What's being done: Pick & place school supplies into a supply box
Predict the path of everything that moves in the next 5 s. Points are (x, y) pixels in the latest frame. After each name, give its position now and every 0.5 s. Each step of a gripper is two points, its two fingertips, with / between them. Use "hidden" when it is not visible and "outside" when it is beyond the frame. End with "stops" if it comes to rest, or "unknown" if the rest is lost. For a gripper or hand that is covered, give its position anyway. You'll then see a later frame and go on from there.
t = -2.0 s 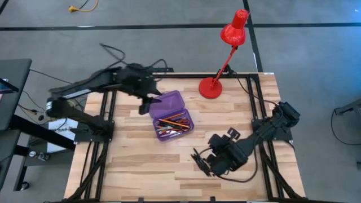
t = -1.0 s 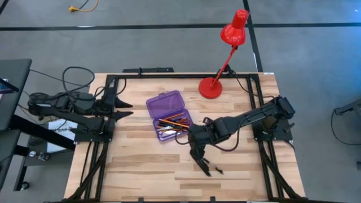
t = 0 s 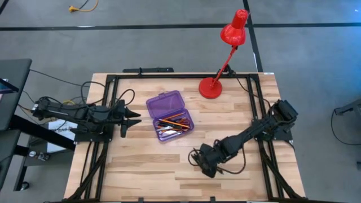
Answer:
black and grey pen: (214, 166) (214, 166) (214, 166) (214, 166) (214, 163) (214, 158) (211, 151) (202, 141) (190, 132) (178, 124) (174, 121)
robot's right gripper: (207, 163)/(209, 159) (210, 165)/(213, 160) (212, 166)/(215, 160) (212, 166)/(214, 160) (213, 161)/(215, 158) (212, 155)/(212, 154) (208, 149)/(209, 149) (202, 142)/(202, 142) (188, 128)/(188, 128) (176, 121)/(176, 121) (177, 120)/(177, 120)

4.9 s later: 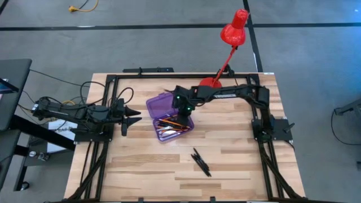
black pen: (200, 165) (200, 165) (200, 165) (200, 165) (200, 165) (200, 165) (200, 165) (200, 165) (200, 165) (195, 156) (188, 167)
black pen: (202, 165) (202, 165) (202, 165) (202, 165) (202, 165) (202, 165) (202, 165) (202, 165) (202, 165) (205, 159) (206, 158)
robot's left gripper: (141, 113)/(142, 118) (141, 113)/(142, 118) (141, 113)/(142, 118) (141, 113)/(142, 118) (141, 115)/(142, 120) (142, 121)/(141, 126) (149, 131)/(148, 136) (160, 132)/(159, 136) (155, 131)/(154, 136) (149, 129)/(148, 134) (145, 124)/(144, 129)
robot's right gripper: (177, 121)/(177, 121) (176, 120)/(177, 119) (176, 122)/(177, 119) (185, 133)/(186, 129) (196, 152)/(198, 149) (199, 157)/(201, 154) (211, 156)/(214, 153) (205, 164)/(207, 162) (200, 168)/(202, 166) (190, 154)/(191, 153) (182, 152)/(182, 152)

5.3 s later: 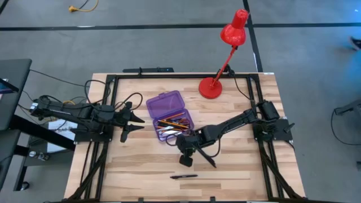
black pen: (184, 176) (184, 176) (184, 176) (168, 179) (155, 182) stops
black pen: (204, 155) (204, 156) (205, 157) (187, 180) (172, 197) stops
black pen: (206, 158) (206, 159) (206, 160) (188, 183) (174, 201) stops
robot's left gripper: (145, 123)/(144, 127) (145, 122)/(145, 127) (145, 121)/(145, 126) (145, 121)/(145, 126) (145, 122)/(144, 127) (140, 139)/(138, 143) (147, 162)/(145, 166) (155, 173)/(154, 178) (153, 179)/(152, 184) stops
robot's right gripper: (181, 151)/(181, 150) (198, 155)/(201, 150) (205, 162)/(209, 156) (200, 156)/(200, 155) (198, 142)/(198, 142) (198, 149)/(199, 145) (202, 148)/(203, 143) (210, 144)/(210, 139) stops

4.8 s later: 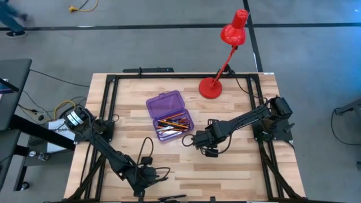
black pen: (155, 182) (156, 183) (156, 175) (158, 159) (159, 151) (163, 148) (165, 126) (164, 125) (163, 128) stops
robot's left gripper: (153, 179)/(152, 183) (154, 179)/(154, 184) (152, 170)/(152, 171) (151, 149)/(151, 149) (156, 151)/(156, 151) (162, 151)/(162, 151) (167, 128)/(167, 128) (169, 119)/(169, 121) (162, 119)/(162, 124) (142, 116)/(141, 122) (127, 110)/(127, 116)
robot's right gripper: (210, 142)/(210, 137) (210, 142)/(210, 137) (212, 142)/(212, 137) (213, 146)/(214, 142) (214, 149)/(216, 144) (213, 150)/(214, 146) (210, 153)/(212, 149) (208, 154)/(210, 150) (195, 162)/(196, 158) (183, 169)/(182, 164) (177, 185)/(175, 181)

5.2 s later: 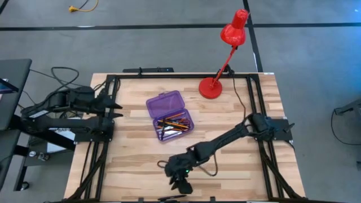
robot's right gripper: (173, 191)/(171, 187) (174, 195)/(172, 191) (173, 194)/(171, 189) (167, 195)/(166, 190) (169, 194)/(167, 189) (171, 200)/(168, 195) (171, 200)/(168, 195) (169, 201)/(167, 196) (172, 198)/(169, 194) (172, 200)/(169, 195) (174, 201)/(171, 196)

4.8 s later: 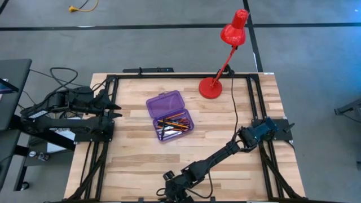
black pen: (172, 197) (171, 195) (167, 187) (167, 178) (167, 171) (168, 163) (166, 172) (162, 188) stops
robot's right gripper: (173, 201)/(170, 196) (174, 196)/(171, 192) (170, 184)/(169, 180) (172, 176)/(172, 176) (172, 172)/(172, 171) (176, 164)/(176, 164) (167, 167)/(167, 167) (165, 165)/(165, 165) (160, 180)/(159, 173) (160, 194)/(158, 187) (157, 179)/(157, 173)

